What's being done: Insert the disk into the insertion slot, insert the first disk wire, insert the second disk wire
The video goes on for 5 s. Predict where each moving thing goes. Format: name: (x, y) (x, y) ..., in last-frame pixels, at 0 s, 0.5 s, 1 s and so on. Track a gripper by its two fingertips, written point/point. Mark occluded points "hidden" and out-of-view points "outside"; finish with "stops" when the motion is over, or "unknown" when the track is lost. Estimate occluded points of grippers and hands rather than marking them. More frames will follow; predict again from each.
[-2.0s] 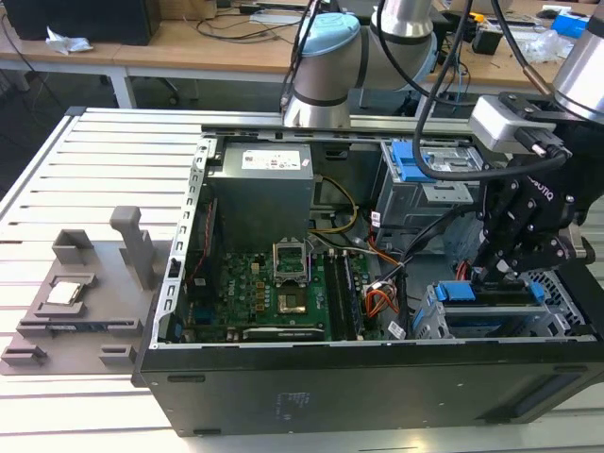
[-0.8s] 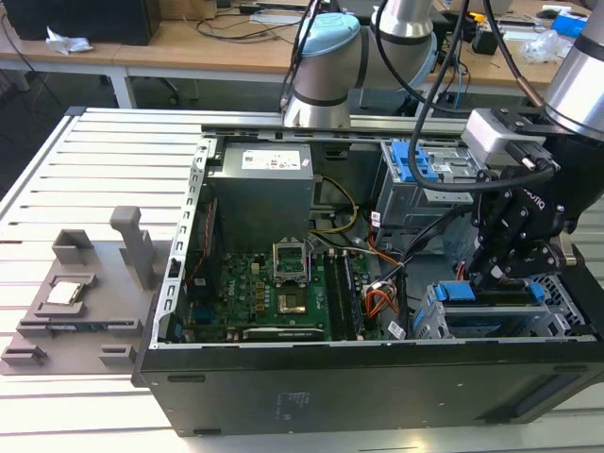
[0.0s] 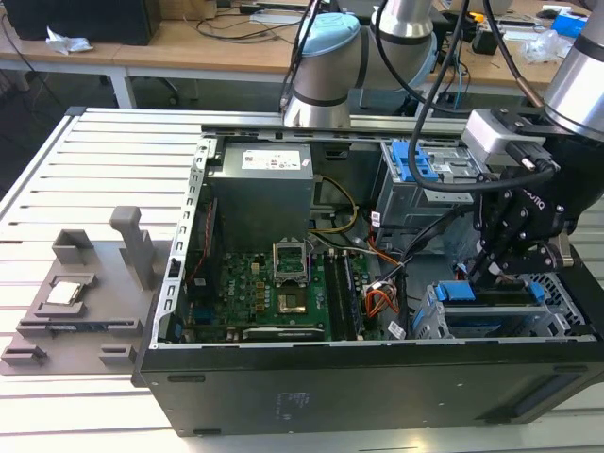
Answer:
blue SATA cable: (466, 272) (468, 271) (471, 269) (473, 269) (477, 269) (480, 270) stops
gripper: (482, 274)/(484, 277) (484, 270)/(486, 273) (490, 274)/(492, 278) (492, 271)/(494, 275) (499, 274)/(501, 277) stops

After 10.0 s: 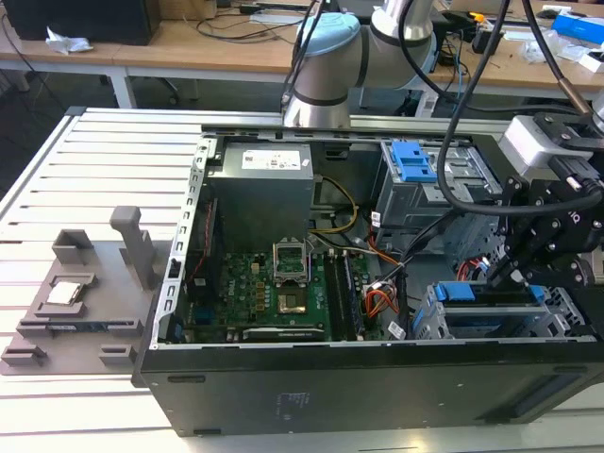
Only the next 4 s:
gripper: (501, 280)/(503, 284) (502, 281)/(504, 286) (501, 281)/(504, 286) (499, 278)/(505, 288) (500, 275)/(506, 285) (504, 270)/(510, 280) (505, 267)/(511, 276) (516, 259)/(517, 259) (519, 256)/(519, 256)

